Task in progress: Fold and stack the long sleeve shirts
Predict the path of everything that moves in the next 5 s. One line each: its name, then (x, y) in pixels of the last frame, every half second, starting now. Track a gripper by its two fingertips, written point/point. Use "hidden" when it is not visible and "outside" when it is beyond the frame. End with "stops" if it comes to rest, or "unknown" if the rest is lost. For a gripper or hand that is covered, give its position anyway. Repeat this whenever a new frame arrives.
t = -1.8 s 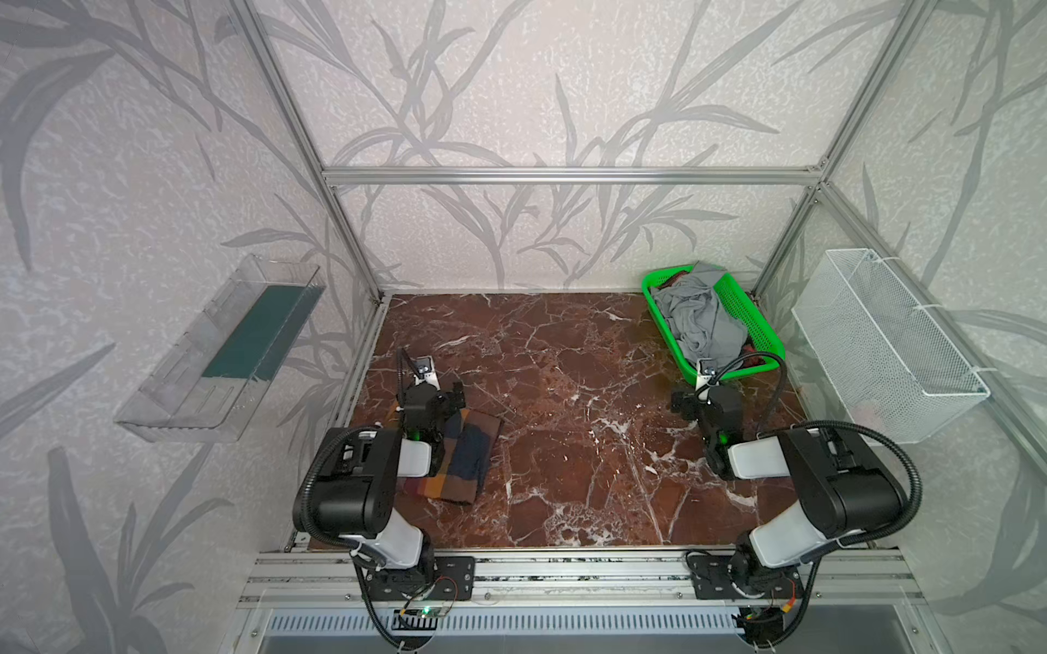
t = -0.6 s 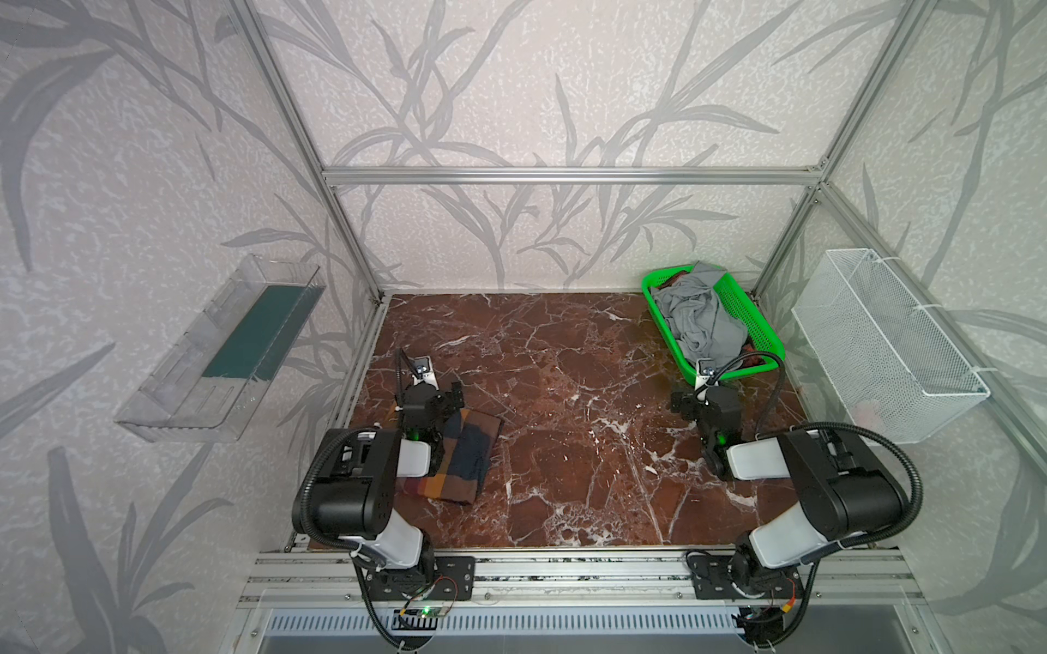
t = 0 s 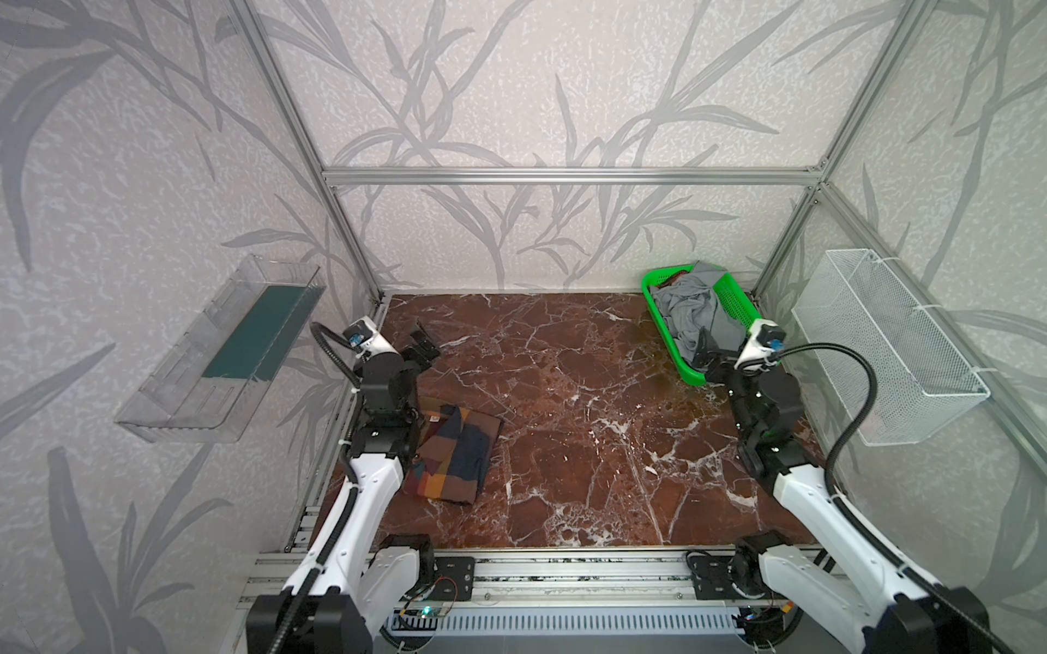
grey long sleeve shirt: (700, 317) (700, 317) (700, 317) (700, 319) (697, 316) (694, 294) (657, 343) (635, 362) (615, 374) (604, 382) (605, 379)
orange and navy plaid shirt: (453, 455) (453, 455) (453, 455) (453, 455) (453, 455) (453, 455) (452, 455) (447, 454) (441, 453) (433, 452) (429, 451)
robot's left gripper: (378, 345)/(418, 323) (408, 362)/(448, 343) (412, 388)/(459, 377) (407, 390)/(456, 379) (409, 390)/(457, 380) (421, 388)/(469, 381) (423, 385)/(470, 381) (467, 381)/(504, 407) (522, 385)/(552, 414) (547, 371)/(570, 396) (556, 373)/(569, 386)
robot's right gripper: (706, 327)/(750, 335) (696, 314)/(736, 328) (683, 326)/(719, 336) (680, 336)/(703, 342) (692, 328)/(694, 329) (697, 245)/(699, 246) (703, 210)/(704, 210) (615, 303)/(617, 302) stops

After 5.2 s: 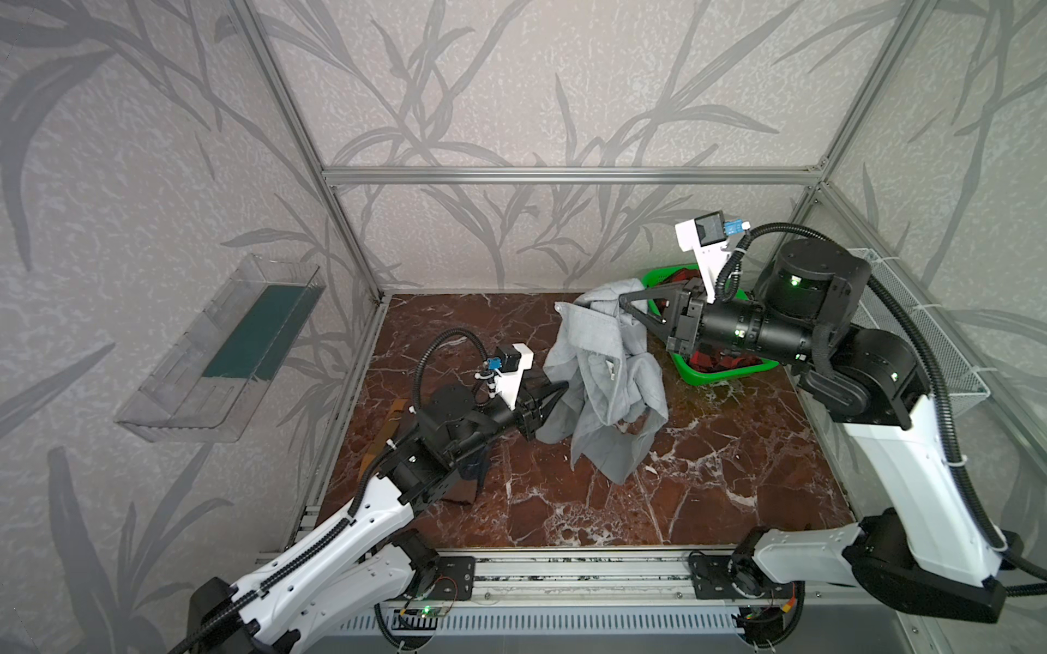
grey long sleeve shirt: (605, 378) (604, 384) (589, 388) (539, 406) (511, 416) (512, 412) (512, 406) (512, 402) (512, 402) (535, 383) (573, 343)
robot's left gripper: (558, 375)/(568, 385) (552, 380)/(553, 381) (482, 331)/(483, 332) (474, 296)/(476, 297) (496, 291)/(498, 292) (487, 287)/(489, 287) (472, 287)/(473, 287) (478, 285)/(480, 285) (478, 284)/(480, 284) (461, 283)/(463, 283) (470, 240)/(471, 241)
robot's right gripper: (620, 300)/(621, 299) (627, 305)/(628, 305) (643, 340)/(645, 340) (645, 365)/(663, 358) (555, 439)/(576, 411) (480, 486)/(508, 460) (506, 463)/(535, 447) (508, 457)/(531, 439) (499, 465)/(516, 451) (538, 433)/(539, 432) (663, 305)/(664, 305)

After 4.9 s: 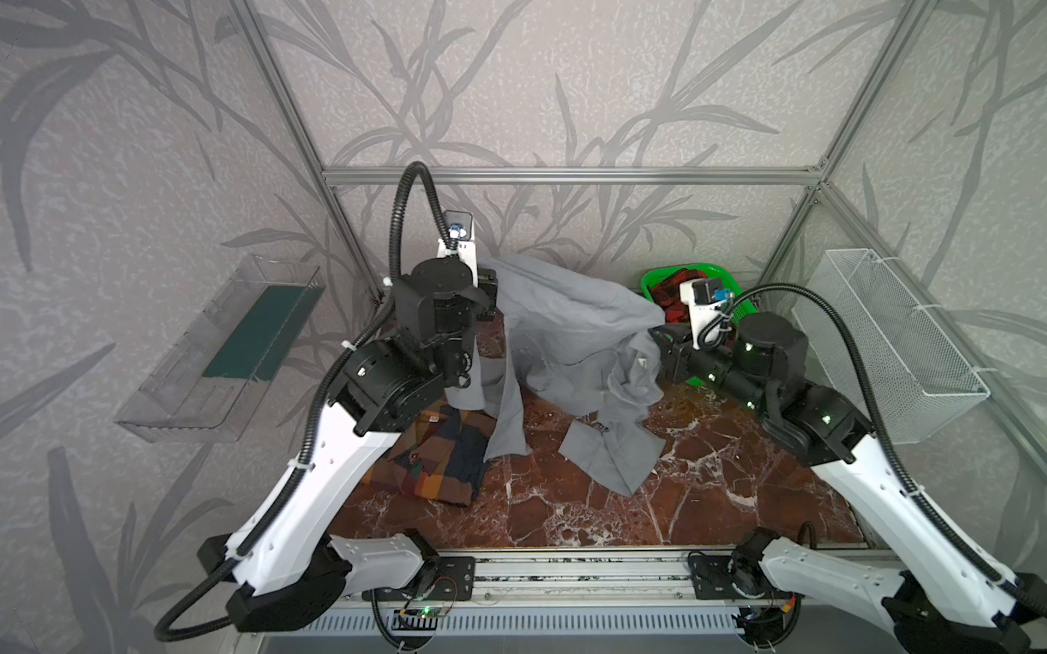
grey long sleeve shirt: (569, 355) (582, 306) (566, 308) (555, 362) (566, 392) (573, 414) (574, 417) (574, 417) (572, 419) (571, 420) (564, 420)
orange and navy plaid shirt: (429, 451) (429, 451) (429, 451) (429, 451) (429, 451) (429, 451) (428, 451) (421, 451) (409, 450) (398, 450) (398, 450)
robot's left gripper: (463, 254)/(465, 254) (471, 183)/(473, 183) (526, 185)/(527, 186) (568, 353)/(569, 354) (570, 441)/(573, 444) (518, 432)/(558, 448) (432, 466)/(471, 451) (416, 493)/(443, 464) (397, 488)/(419, 450) (402, 445)/(431, 414) (421, 418)/(455, 395)
robot's right gripper: (650, 325)/(651, 325) (639, 227)/(640, 226) (627, 211)/(627, 211) (650, 345)/(650, 345) (670, 421)/(671, 422) (677, 448)/(696, 455) (678, 436)/(703, 443) (671, 436)/(695, 442) (654, 403)/(683, 411) (643, 371)/(670, 379) (601, 366)/(624, 370)

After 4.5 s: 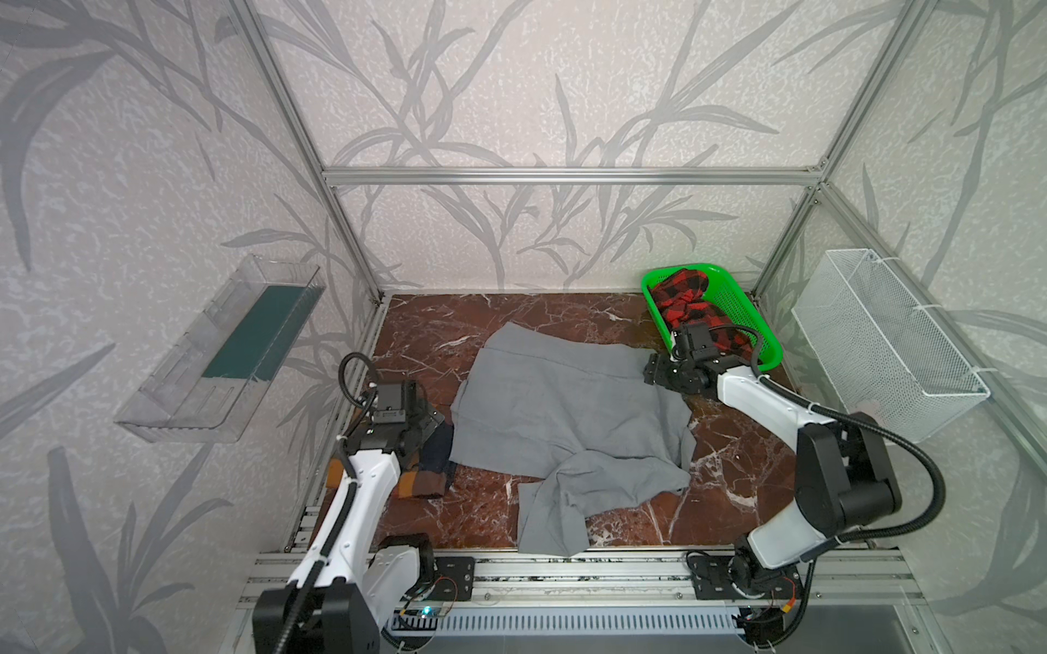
grey long sleeve shirt: (571, 420) (564, 420) (557, 420) (555, 420) (555, 420) (551, 424) (545, 431) (547, 435) (548, 435) (551, 432) (566, 410)
robot's left gripper: (402, 446)/(431, 414) (421, 418)/(455, 395) (434, 410)/(469, 390) (452, 415)/(486, 397) (456, 422)/(490, 404) stops
robot's right gripper: (643, 371)/(670, 379) (601, 366)/(624, 370) (566, 368)/(590, 367) (622, 338)/(650, 342) (604, 349)/(619, 351) (597, 351)/(598, 352) (561, 457)/(572, 452) (604, 369)/(628, 374) (591, 382)/(611, 395) (599, 364)/(600, 365) (609, 271)/(610, 271)

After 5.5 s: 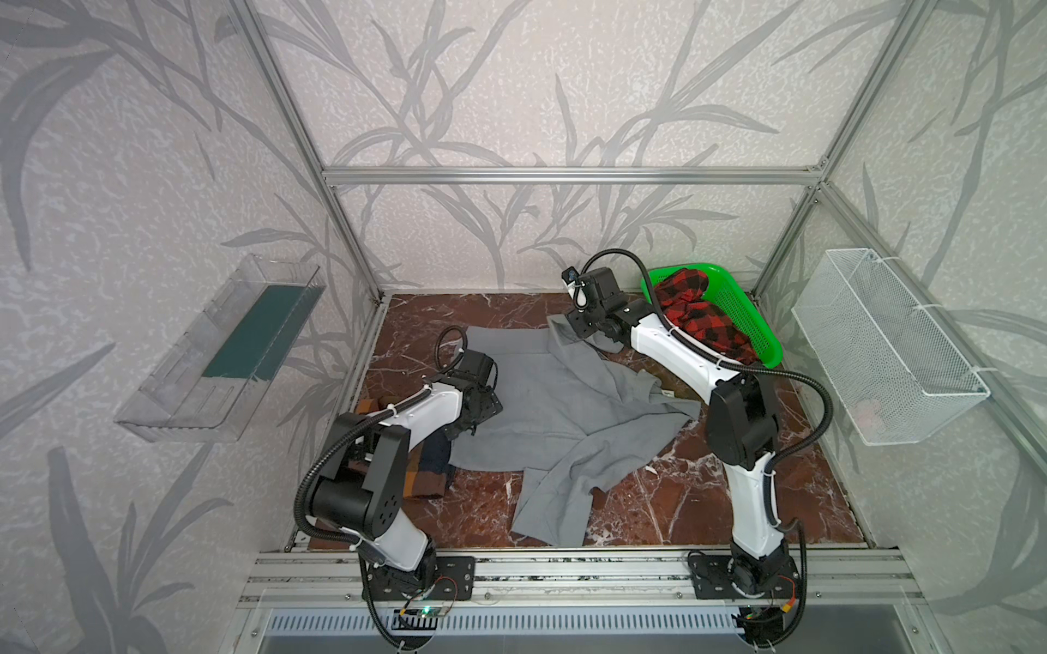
robot's right gripper: (572, 316)/(593, 303) (608, 348)/(633, 345) (595, 372)/(615, 370) (607, 371)/(608, 371) (629, 317)/(630, 317) (648, 326)/(657, 327) (628, 312)/(651, 314) (605, 441)/(626, 438) (625, 461)/(642, 462) (654, 460)/(673, 464) (583, 470)/(602, 466)

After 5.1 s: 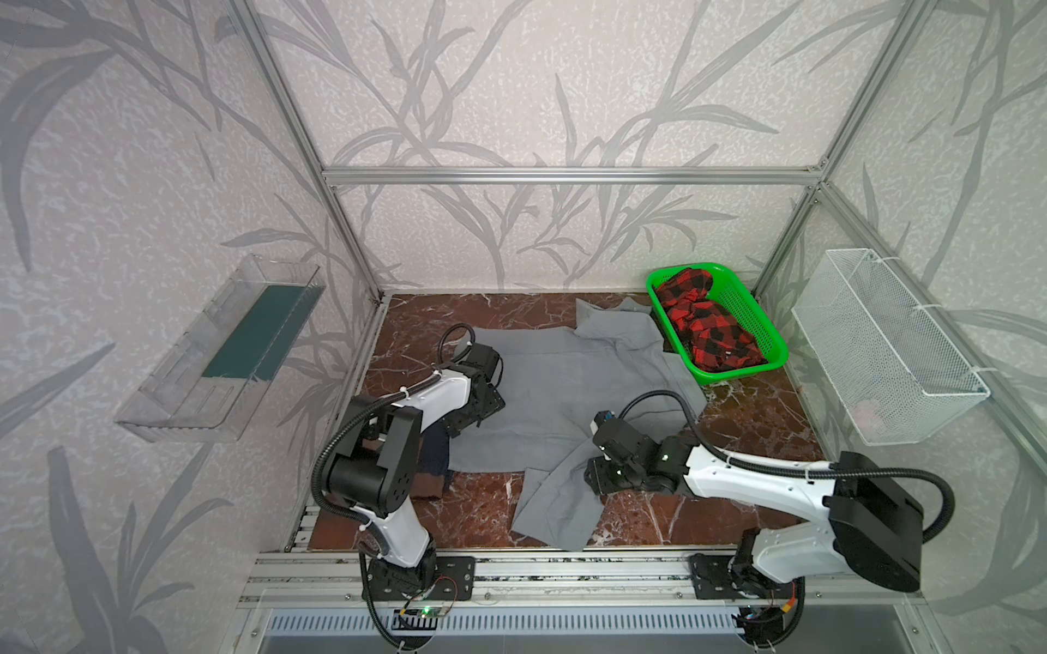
robot's left gripper: (456, 428)/(489, 408) (456, 421)/(490, 402) (453, 416)/(486, 396) (465, 371)/(501, 355) (491, 374)/(524, 365) (493, 370)/(526, 361) (495, 365)/(527, 356) (494, 358)/(527, 350) (493, 359)/(526, 352) (491, 359)/(523, 351) (489, 351)/(522, 345)
robot's right gripper: (586, 477)/(604, 473) (616, 478)/(632, 478) (662, 508)/(674, 508) (651, 464)/(672, 461) (558, 487)/(574, 475) (529, 467)/(543, 460) (529, 465)/(542, 461) (531, 485)/(544, 481) (491, 471)/(503, 467) (483, 474)/(495, 469) (484, 506)/(495, 500)

